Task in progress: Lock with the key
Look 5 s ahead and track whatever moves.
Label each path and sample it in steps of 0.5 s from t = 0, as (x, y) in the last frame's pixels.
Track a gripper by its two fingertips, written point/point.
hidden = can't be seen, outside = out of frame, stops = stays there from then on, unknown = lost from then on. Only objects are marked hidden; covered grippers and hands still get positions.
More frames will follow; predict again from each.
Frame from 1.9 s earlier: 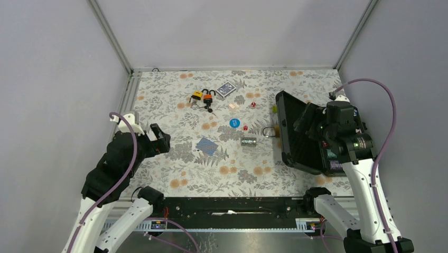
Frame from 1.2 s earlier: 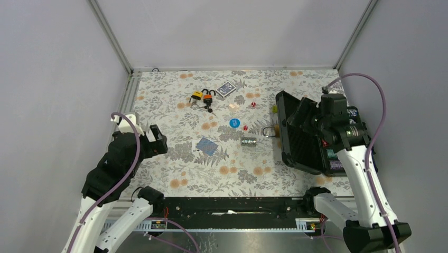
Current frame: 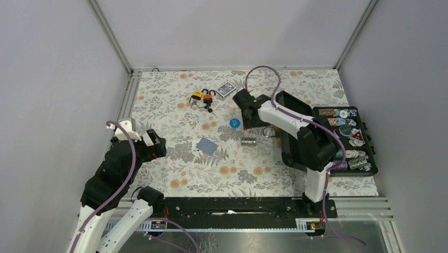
brass padlock: (272, 131) (272, 131) (272, 131) (272, 132) (270, 136) (263, 146) (259, 158) (255, 169) (246, 172) (239, 173) (237, 173)
robot's left gripper: (141, 143)/(164, 139) (141, 143)/(164, 139) (141, 143)/(164, 139) (141, 143)/(164, 139) (148, 140)/(171, 136) (178, 139)/(195, 135) (196, 144)/(211, 141) (207, 157)/(217, 156) (207, 159)/(215, 157) (219, 166)/(225, 164) (226, 168)/(231, 166)
robot's right gripper: (252, 127)/(266, 125) (259, 128)/(270, 127) (262, 131)/(267, 130) (263, 132)/(264, 132) (261, 135)/(261, 135) (253, 143)/(253, 143) (257, 153)/(258, 153) (245, 167)/(246, 167) (231, 171)/(232, 170) (227, 172)/(227, 172) (228, 173)/(228, 173)

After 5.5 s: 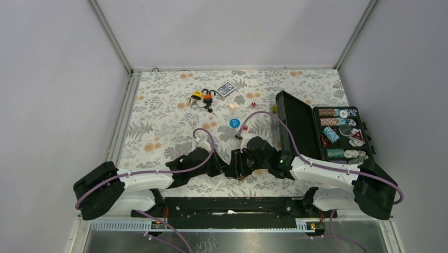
brass padlock: (236, 174) (234, 178) (233, 179) (233, 179) (232, 179) (230, 178) (228, 176) (228, 169) (231, 163) (232, 161) (222, 162)
robot's left gripper: (231, 168)/(232, 168) (229, 165)/(229, 165) (224, 161)/(225, 161) (207, 165)/(214, 165) (206, 166)/(213, 165) (204, 166)/(211, 165) (201, 166)/(213, 165) (215, 162)/(223, 162) (221, 163)/(225, 163) (225, 165)/(226, 165) (218, 167)/(219, 167)
robot's right gripper: (225, 174)/(231, 172) (233, 167)/(246, 160) (239, 165)/(253, 158) (236, 178)/(248, 170) (231, 179)/(241, 170) (231, 180)/(240, 171) (232, 179)/(241, 171) (229, 168)/(239, 163) (231, 163)/(242, 160) (232, 161)/(243, 159) (232, 161)/(247, 152)

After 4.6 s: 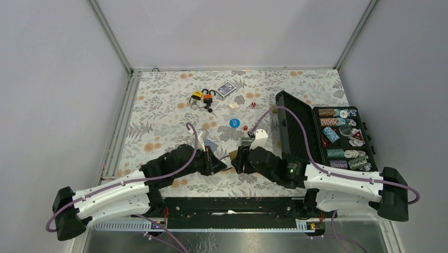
brass padlock: (232, 161) (219, 163) (230, 161) (233, 170) (235, 169) (236, 169) (236, 168) (235, 169) (233, 167) (232, 164) (234, 163)
robot's left gripper: (225, 165)/(226, 165) (216, 167)/(217, 167) (221, 166)/(221, 167) (222, 174)/(222, 175) (223, 173)/(223, 174) (222, 172)/(222, 173) (223, 171)/(223, 172) (223, 171)/(223, 172) (221, 169)/(221, 170) (221, 160)/(222, 168) (221, 159)/(222, 168)
robot's right gripper: (233, 161)/(243, 159) (234, 162)/(248, 151) (239, 180)/(242, 157) (233, 181)/(234, 158) (232, 181)/(233, 163) (233, 178)/(233, 166) (229, 177)/(229, 166) (229, 175)/(229, 171) (228, 176)/(228, 172) (226, 172)/(226, 169) (230, 172)/(230, 169)

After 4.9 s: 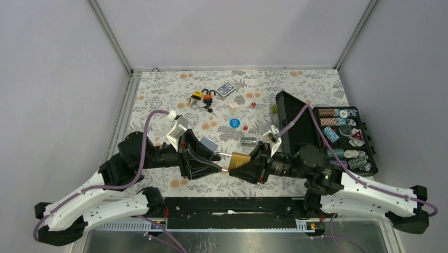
brass padlock: (234, 163) (235, 163) (236, 164) (235, 163) (234, 163) (236, 162) (243, 165) (245, 168) (245, 165) (244, 161) (242, 160)
robot's left gripper: (221, 159)/(222, 168) (222, 161)/(222, 167) (223, 163)/(223, 164) (221, 161)/(221, 162) (221, 162)/(221, 164) (228, 160)/(228, 162) (233, 164)/(233, 166) (234, 167)/(234, 168) (235, 167)/(235, 169) (236, 164)/(236, 166) (241, 160)/(241, 162)
robot's right gripper: (229, 171)/(230, 168) (231, 174)/(231, 171) (232, 175)/(232, 171) (231, 172)/(231, 168) (230, 169)/(230, 165) (229, 167)/(229, 163) (239, 172)/(239, 168) (241, 175)/(241, 171) (241, 173)/(241, 168) (238, 170)/(238, 166) (234, 169)/(234, 164)

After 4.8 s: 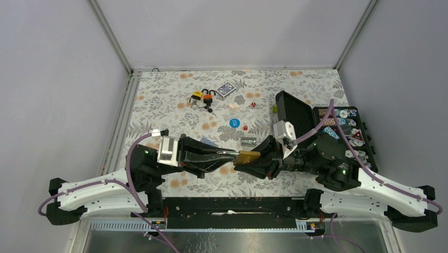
brass padlock: (241, 157) (245, 166) (240, 191) (235, 178) (233, 170) (233, 166) (233, 166) (235, 165) (238, 165) stops
robot's left gripper: (240, 157)/(240, 159) (241, 168)/(241, 170) (243, 187)/(243, 189) (233, 174)/(233, 176) (229, 166)/(229, 168) (229, 163)/(229, 165) (227, 160)/(227, 162) (217, 145)/(218, 172) (223, 152)/(224, 171) (230, 162)/(230, 172) (230, 166)/(230, 173)
robot's right gripper: (232, 165)/(232, 160) (238, 174)/(238, 169) (249, 167)/(247, 151) (241, 175)/(241, 157) (232, 179)/(231, 160) (228, 176)/(227, 163) (227, 172)/(227, 169) (231, 173)/(231, 170) (239, 171)/(239, 167) (238, 175)/(238, 170) (240, 175)/(240, 171)

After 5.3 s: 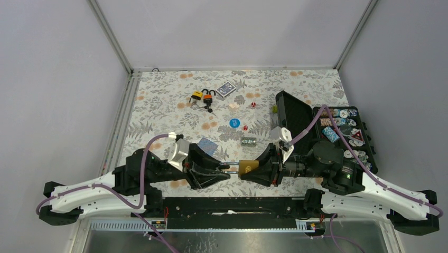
brass padlock: (241, 168) (243, 168) (244, 168) (246, 168) (246, 170) (238, 178) (233, 179) (231, 180) (230, 180) (227, 179) (223, 178)
robot's left gripper: (231, 167)/(231, 175) (233, 171)/(233, 173) (236, 170)/(236, 172) (243, 166)/(243, 168) (241, 172)/(241, 173) (233, 181)/(234, 182) (225, 178)/(225, 180) (225, 180)/(225, 182) (224, 179)/(224, 181) (223, 177)/(223, 179) (212, 174)/(213, 176)
robot's right gripper: (241, 175)/(240, 171) (242, 176)/(242, 172) (242, 173)/(242, 169) (243, 170)/(244, 166) (246, 175)/(246, 170) (253, 173)/(255, 155) (251, 179)/(252, 164) (246, 183)/(247, 170) (243, 183)/(243, 175) (243, 180)/(243, 180) (247, 179)/(247, 179)

